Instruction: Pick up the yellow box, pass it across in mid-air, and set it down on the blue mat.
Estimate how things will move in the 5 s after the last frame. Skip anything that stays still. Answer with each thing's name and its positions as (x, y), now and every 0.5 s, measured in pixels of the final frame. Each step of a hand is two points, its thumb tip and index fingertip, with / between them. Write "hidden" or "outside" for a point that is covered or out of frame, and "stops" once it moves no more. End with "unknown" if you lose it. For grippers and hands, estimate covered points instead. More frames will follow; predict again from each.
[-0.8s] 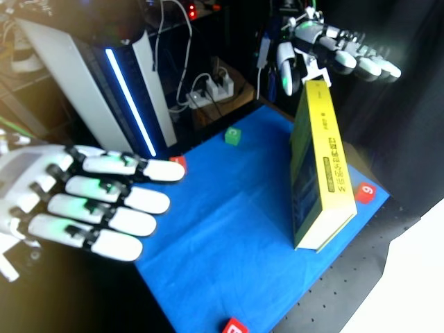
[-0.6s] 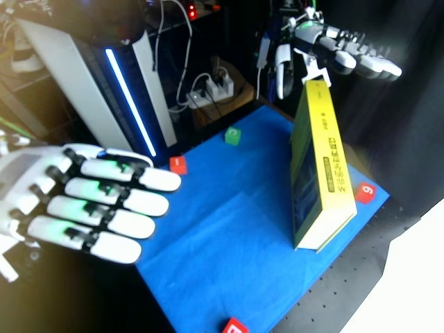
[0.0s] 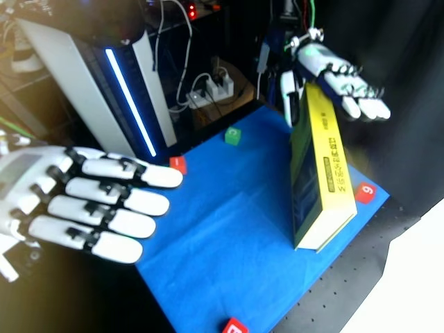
yellow box: (319, 170) (311, 170) (284, 169) (256, 169) (232, 168) (241, 165) (241, 162) (237, 189) (207, 215) (189, 234) (193, 240)
left robot hand: (148, 166)/(180, 178) (149, 165)/(181, 179) (164, 159)/(197, 165) (178, 152)/(214, 150) (193, 148)/(233, 141) (202, 161)/(236, 168) (199, 157)/(227, 168) (174, 174)/(205, 186) (133, 198)/(162, 218) (117, 218)/(139, 257) (128, 229)/(160, 285)
right robot hand: (291, 125)/(357, 116) (295, 127)/(340, 133) (281, 120)/(315, 131) (267, 112)/(290, 128) (253, 105)/(268, 126) (248, 99)/(262, 123) (247, 95)/(262, 119) (257, 96)/(330, 71) (285, 95)/(372, 45) (302, 90)/(386, 40) (306, 88)/(391, 40)

